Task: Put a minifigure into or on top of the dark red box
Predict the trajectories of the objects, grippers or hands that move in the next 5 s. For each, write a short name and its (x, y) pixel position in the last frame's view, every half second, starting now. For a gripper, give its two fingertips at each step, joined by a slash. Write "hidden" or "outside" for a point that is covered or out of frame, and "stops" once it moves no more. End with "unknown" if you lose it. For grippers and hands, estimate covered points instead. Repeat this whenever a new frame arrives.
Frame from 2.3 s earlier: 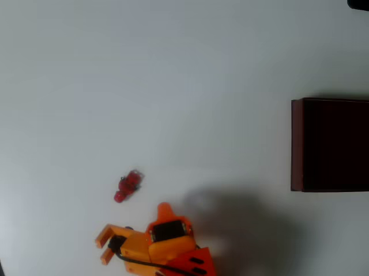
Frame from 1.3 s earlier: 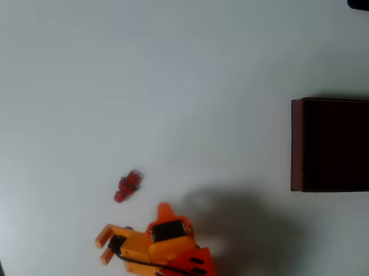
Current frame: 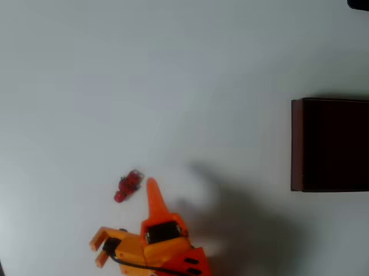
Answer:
gripper: (159, 207)/(154, 181) (154, 208)/(154, 199) (154, 218)/(169, 202) (146, 216)/(171, 202) (135, 219)/(164, 220) (119, 206)/(146, 212) (106, 187)/(132, 195) (119, 171)/(146, 179) (129, 174)/(155, 182) (128, 175)/(153, 184) (129, 198)/(161, 204)

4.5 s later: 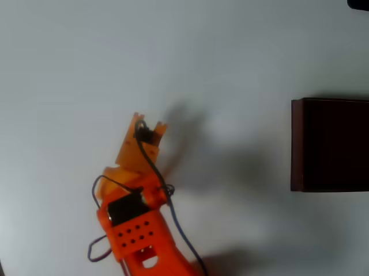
gripper: (128, 175)/(153, 184) (129, 198)/(161, 204) (99, 200)/(125, 181) (75, 235)/(75, 206) (100, 239)/(95, 211) (106, 231)/(100, 204) (125, 219)/(121, 192) (120, 216)/(116, 189) (119, 214)/(116, 189) (122, 211)/(119, 187) (124, 213)/(123, 195)

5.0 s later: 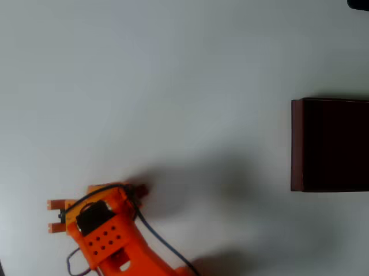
red minifigure: (132, 193) (132, 194) (136, 203) (142, 213) (148, 221) hidden hidden hidden hidden hidden (352, 143)
gripper: (124, 213)/(123, 195) (124, 213)/(123, 200) (125, 214)/(124, 208) (128, 217)/(128, 214) (142, 227)/(142, 225) (167, 185)/(169, 182) (278, 137)/(280, 135) (328, 125)/(330, 123) (320, 130)/(334, 119) (246, 152)/(252, 142) (162, 176)/(163, 161)

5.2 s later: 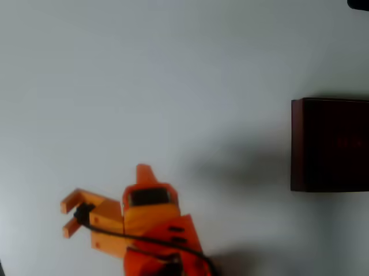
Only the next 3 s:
gripper: (143, 183)/(142, 169) (140, 208)/(140, 207) (142, 215)/(142, 215) (131, 219)/(131, 219) stops

